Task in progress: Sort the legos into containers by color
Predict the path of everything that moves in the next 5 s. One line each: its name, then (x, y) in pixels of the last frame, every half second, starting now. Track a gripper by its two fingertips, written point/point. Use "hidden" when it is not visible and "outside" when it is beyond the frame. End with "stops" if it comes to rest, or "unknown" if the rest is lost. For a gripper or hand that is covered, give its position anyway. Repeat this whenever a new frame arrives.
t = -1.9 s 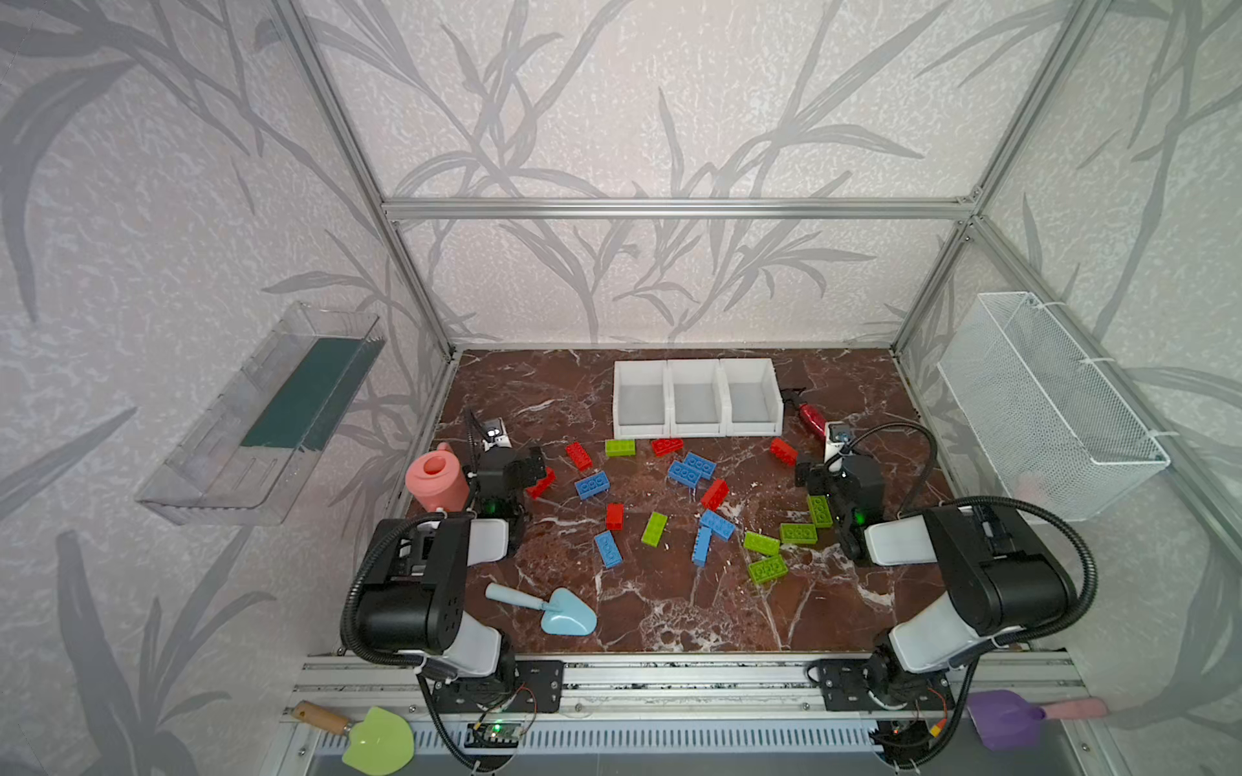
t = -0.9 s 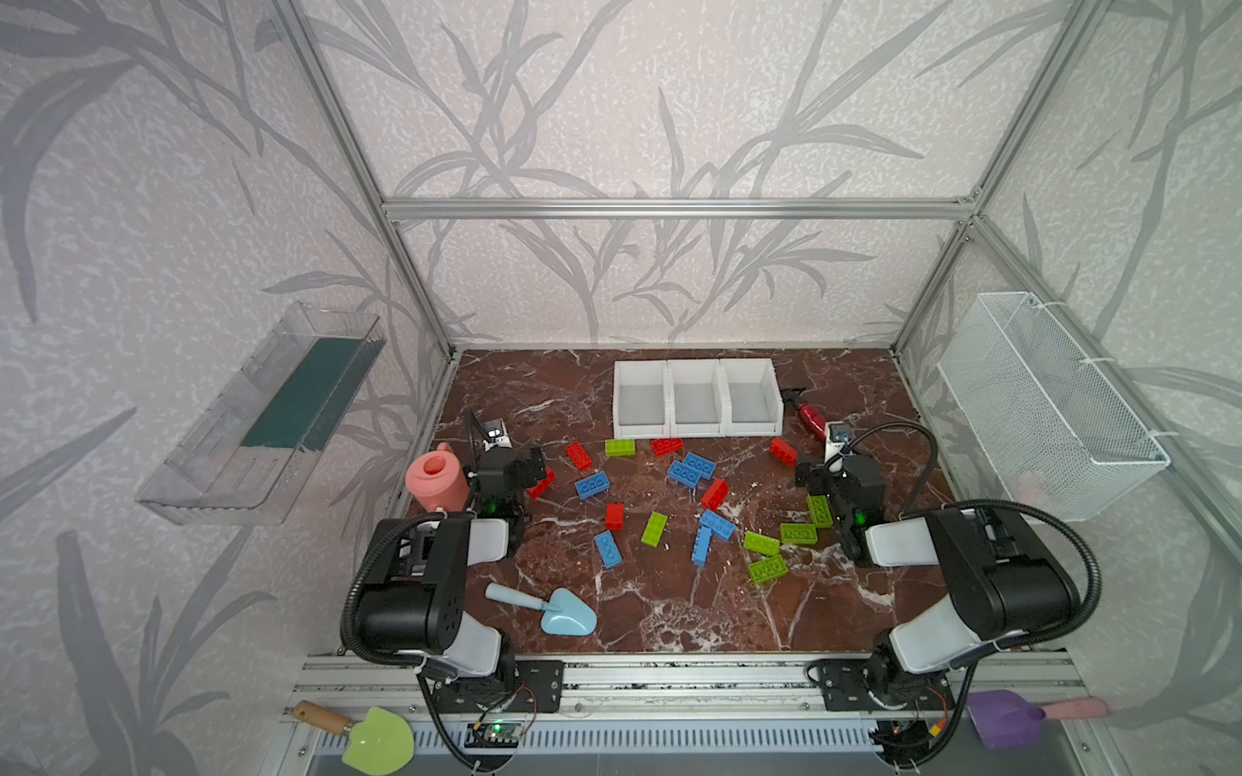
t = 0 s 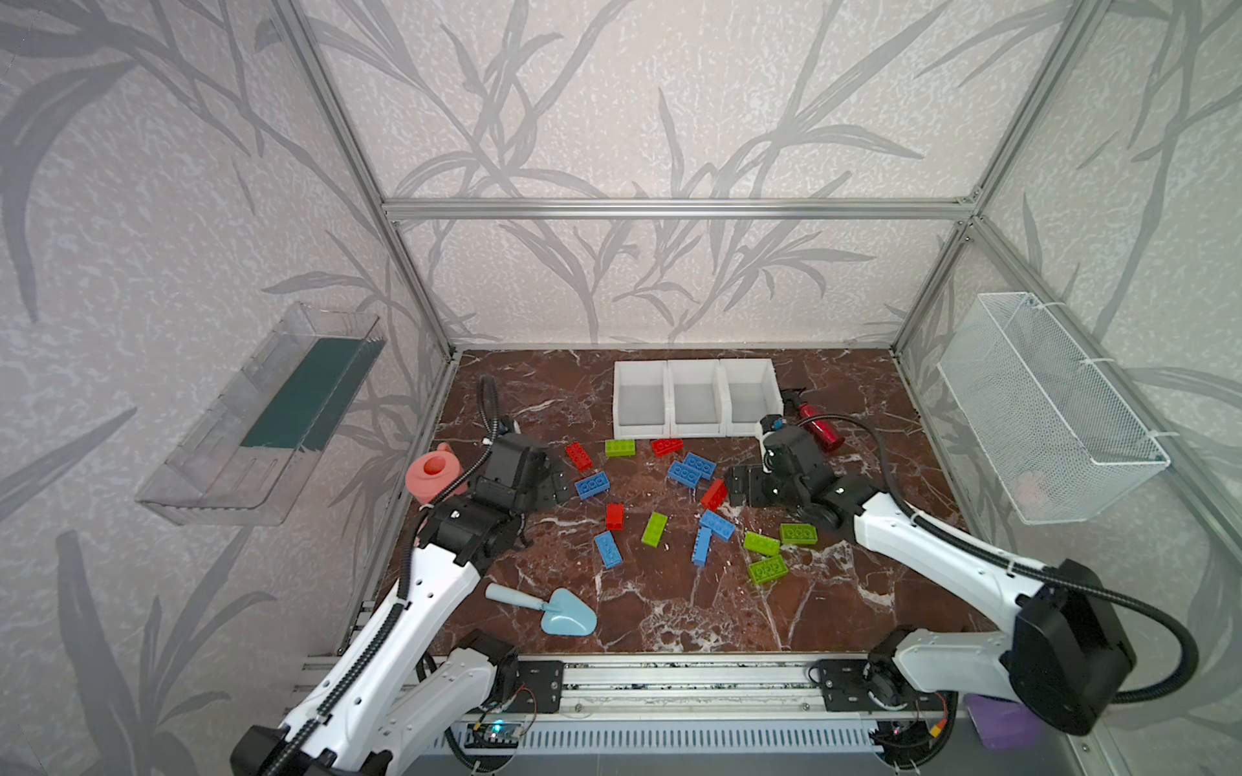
red lego brick: (714, 493) hidden hidden hidden hidden hidden hidden (637, 409) stops
robot's left gripper: (504, 485)/(558, 471) (512, 495)/(564, 483) (526, 496)/(574, 484) (541, 501)/(586, 492) (517, 495)/(564, 483) (516, 496)/(563, 483) (522, 498)/(569, 487) (533, 503)/(582, 494) (566, 510)/(610, 507) (593, 518)/(633, 518) (603, 516)/(634, 517)
robot's right gripper: (726, 479)/(769, 476) (707, 488)/(746, 491) (699, 493)/(727, 494) (708, 493)/(722, 493) (705, 478)/(719, 476) (639, 406)/(652, 403) (622, 387)/(634, 385) (628, 383)/(654, 380) (665, 402)/(696, 397) (714, 493)/(749, 488) (728, 496)/(763, 494)

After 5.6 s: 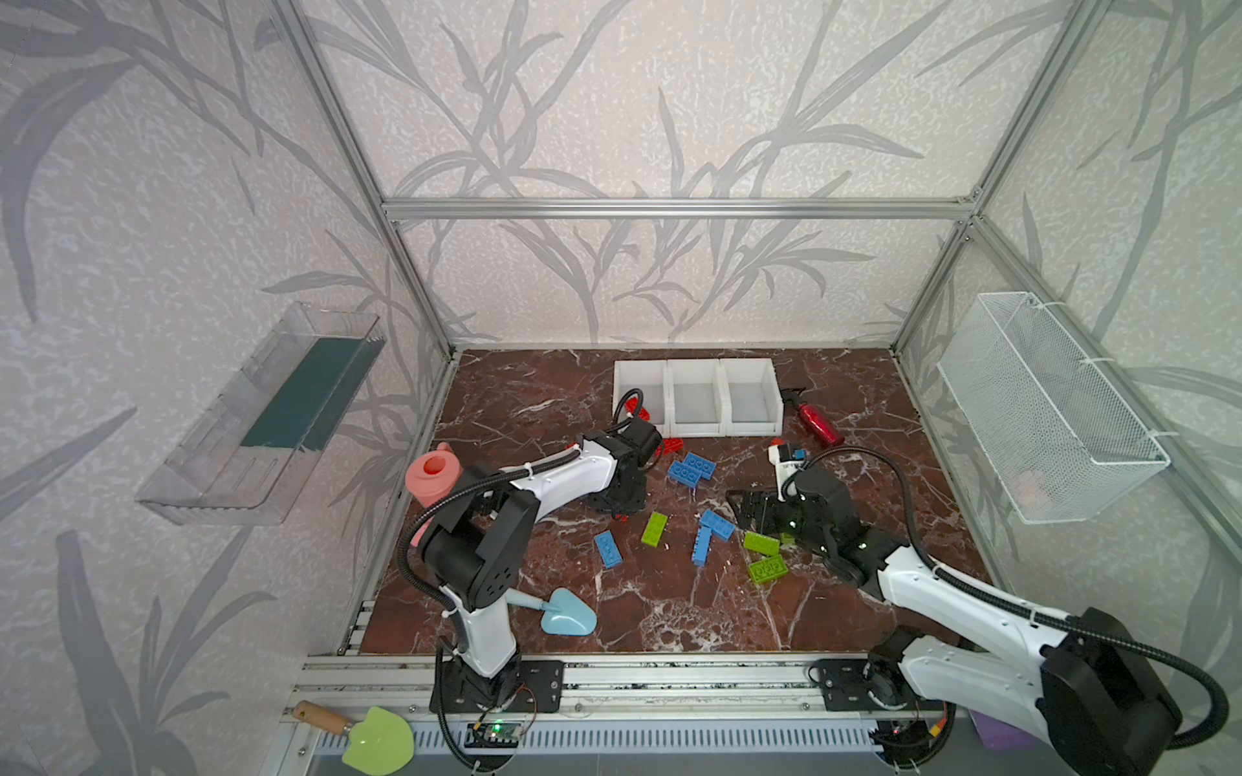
robot's left gripper: (615, 508)/(629, 508) (629, 422)/(643, 422) (628, 391)/(641, 390) (625, 396)/(656, 394) (611, 397)/(653, 395) (566, 463)/(609, 463) (533, 490)/(576, 490) (529, 486)/(572, 487) (528, 486)/(572, 486) (527, 486)/(571, 486) (512, 484)/(568, 483)
robot's right gripper: (728, 494)/(763, 492) (728, 495)/(762, 493) (728, 495)/(762, 493) (725, 499)/(763, 495) (735, 471)/(777, 473) (759, 448)/(800, 452) (754, 440)/(791, 440) (759, 451)/(787, 448) (767, 462)/(783, 459) (766, 462)/(776, 461) (705, 409)/(714, 406)

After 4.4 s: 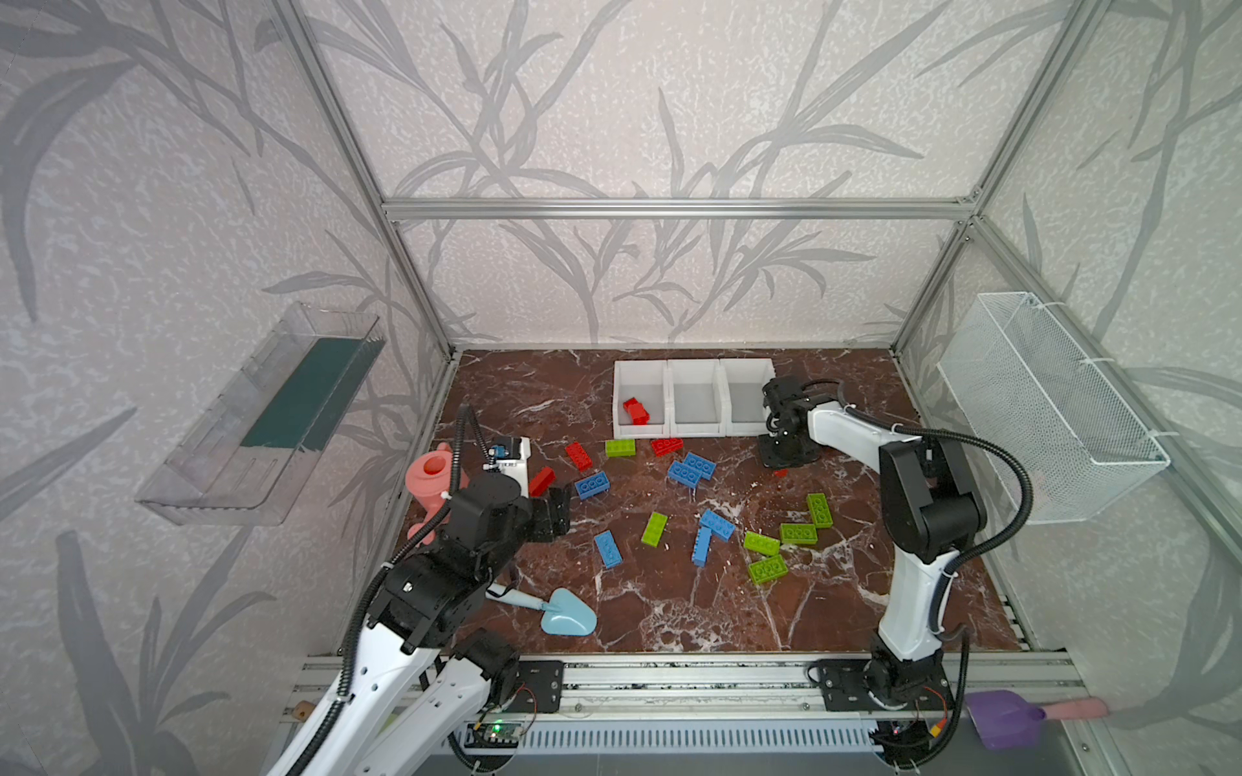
red lego brick: (780, 458) hidden (650, 372) (650, 397) (656, 409) stops
robot's left gripper: (527, 486)/(571, 486) (513, 484)/(569, 483) (502, 488)/(558, 482) (504, 494)/(561, 490) (505, 495)/(562, 490) (509, 494)/(562, 481) (534, 479)/(577, 463) (554, 463)/(591, 448) (560, 462)/(591, 448) (572, 457)/(586, 451) (578, 444)/(589, 440)
robot's right gripper: (769, 463)/(778, 462) (716, 419)/(725, 417) (650, 375)/(658, 373) (641, 380)/(652, 378) (632, 383)/(660, 377) (677, 418)/(712, 406) (746, 487)/(784, 483) (753, 495)/(788, 496) stops

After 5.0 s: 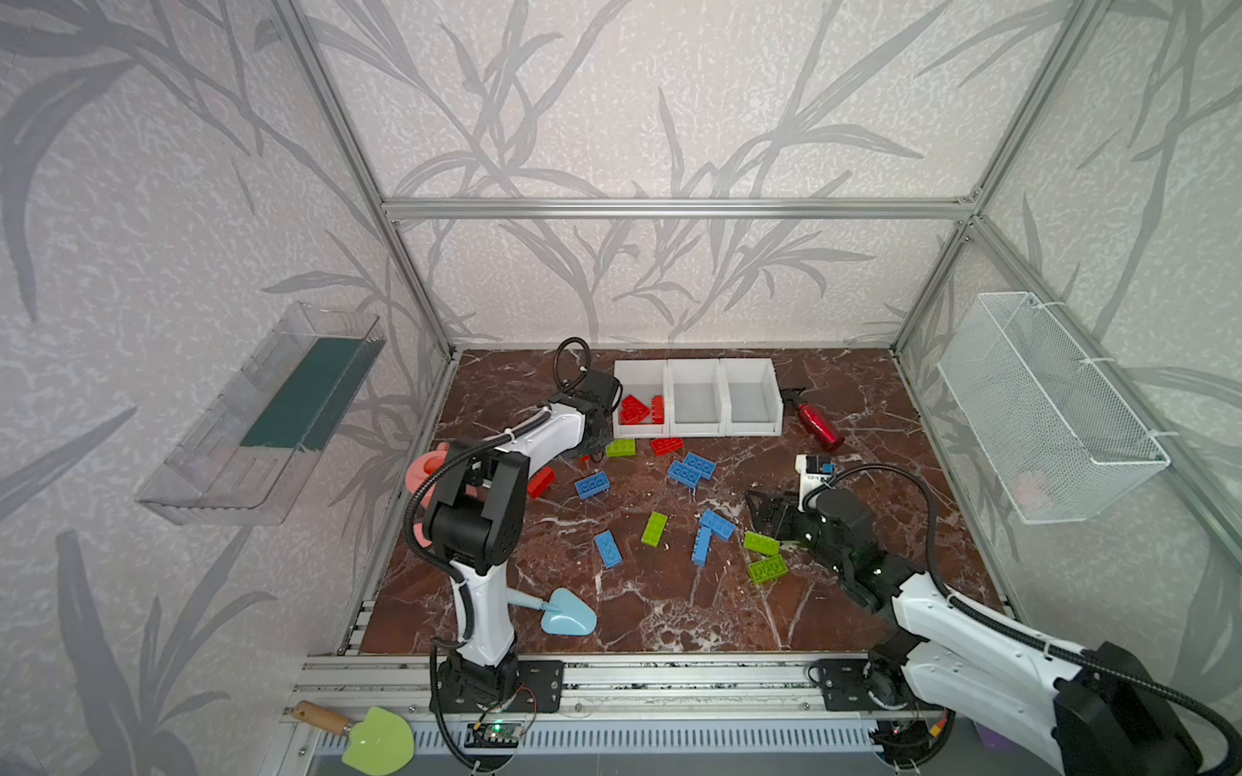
red lego brick: (586, 454) hidden hidden (642, 401) stops
robot's left gripper: (578, 444)/(589, 440) (607, 392)/(620, 388) (629, 392)/(641, 389) (626, 390)/(654, 384) (598, 369)/(635, 360) (524, 424)/(578, 416) (506, 483)/(560, 478) stops
robot's right gripper: (748, 493)/(782, 494) (746, 494)/(780, 495) (745, 495)/(779, 495) (740, 500)/(776, 499) (710, 482)/(750, 474) (657, 473)/(699, 462) (642, 461)/(683, 450) (647, 453)/(687, 443) (646, 450)/(680, 440) (650, 454)/(675, 446) (644, 453)/(670, 443)

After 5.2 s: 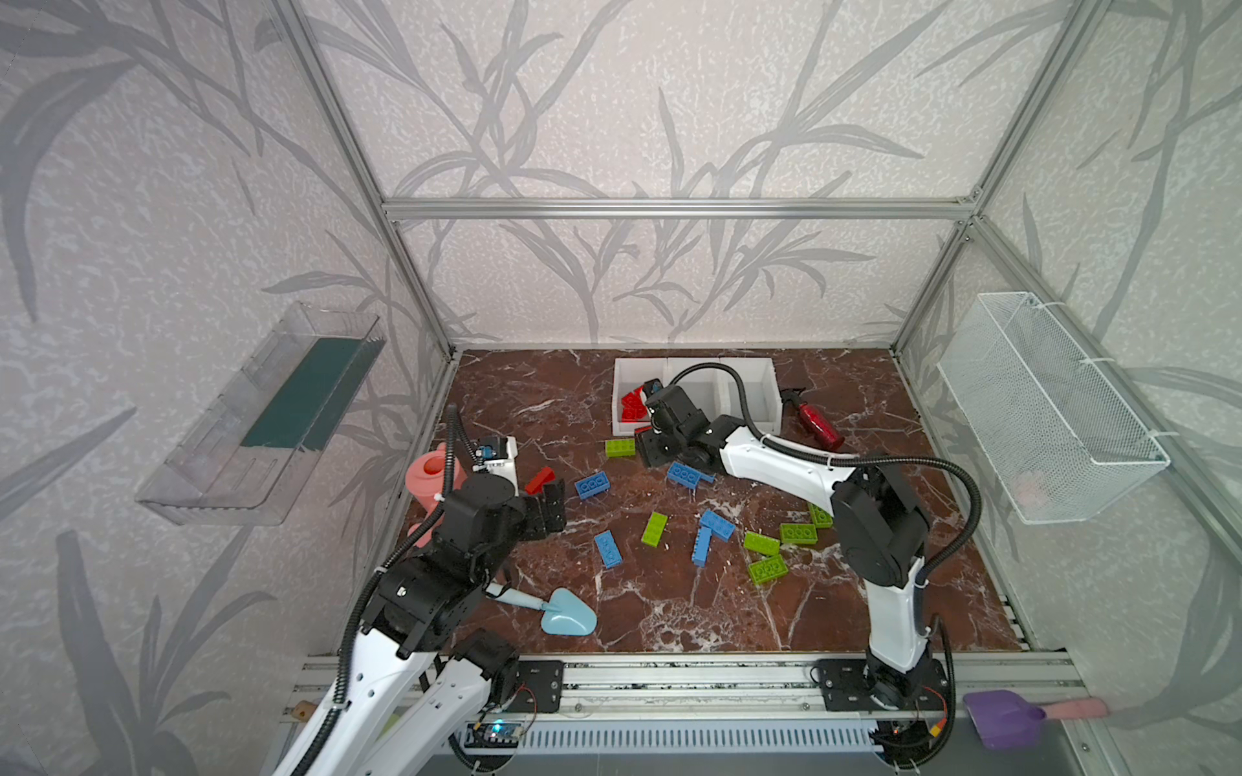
robot's left gripper: (510, 486)/(563, 483) (510, 488)/(563, 484) (511, 488)/(563, 484) (508, 494)/(562, 487) (511, 499)/(559, 483) (514, 496)/(553, 481) (518, 495)/(554, 482) (526, 484)/(551, 475) (537, 481)/(546, 477) (554, 449)/(562, 446) (611, 387)/(620, 385)
robot's right gripper: (639, 442)/(665, 432) (628, 387)/(654, 381) (621, 379)/(653, 372) (635, 400)/(669, 391) (689, 446)/(724, 438) (711, 505)/(744, 499) stops

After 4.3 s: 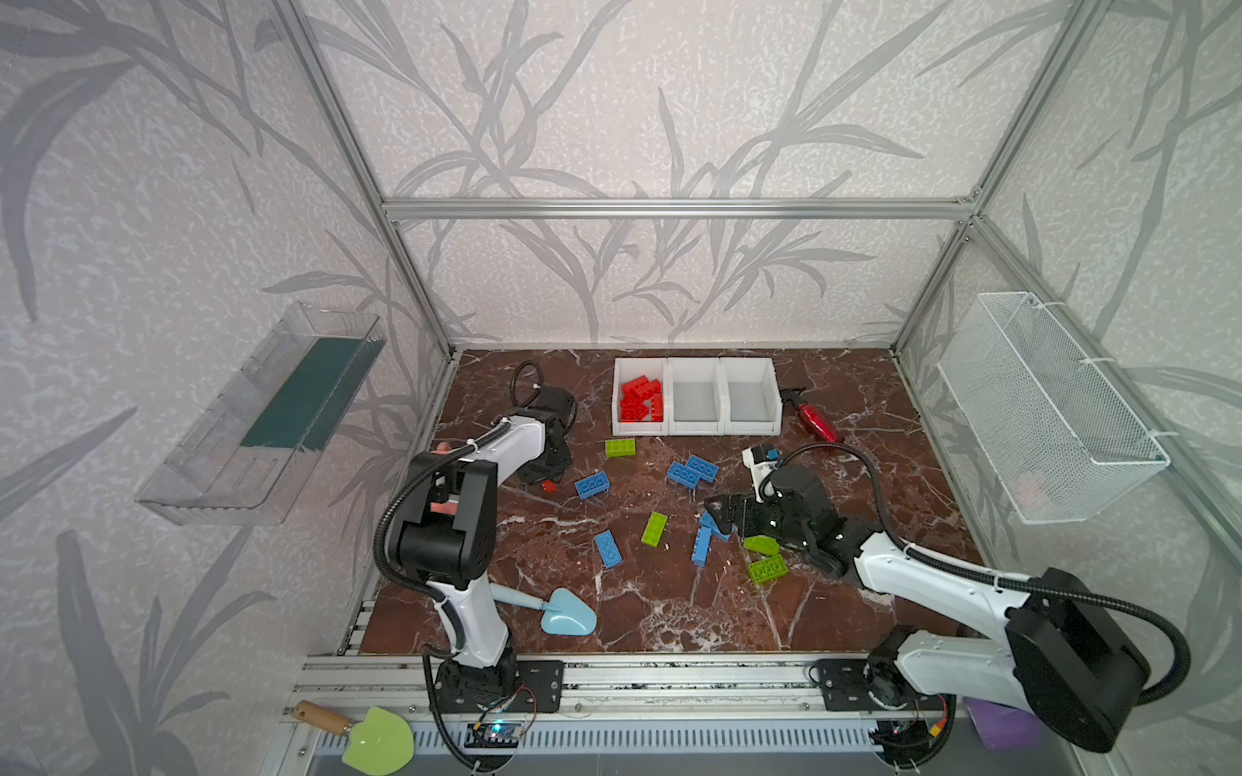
red lego brick: (549, 477) hidden hidden hidden (627, 389) stops
robot's left gripper: (541, 475)/(549, 472) (587, 400)/(596, 397) (633, 378)/(641, 376) (633, 383)/(656, 378) (625, 375)/(655, 369) (574, 423)/(618, 415) (531, 486)/(582, 481) (530, 491)/(582, 491) stops
robot's right gripper: (706, 503)/(739, 499) (706, 504)/(738, 499) (705, 503)/(738, 498) (706, 503)/(739, 499) (704, 497)/(740, 492) (688, 469)/(731, 479) (682, 450)/(723, 470) (685, 453)/(724, 474) (693, 457)/(725, 474) (690, 462)/(719, 475) (688, 457)/(716, 464)

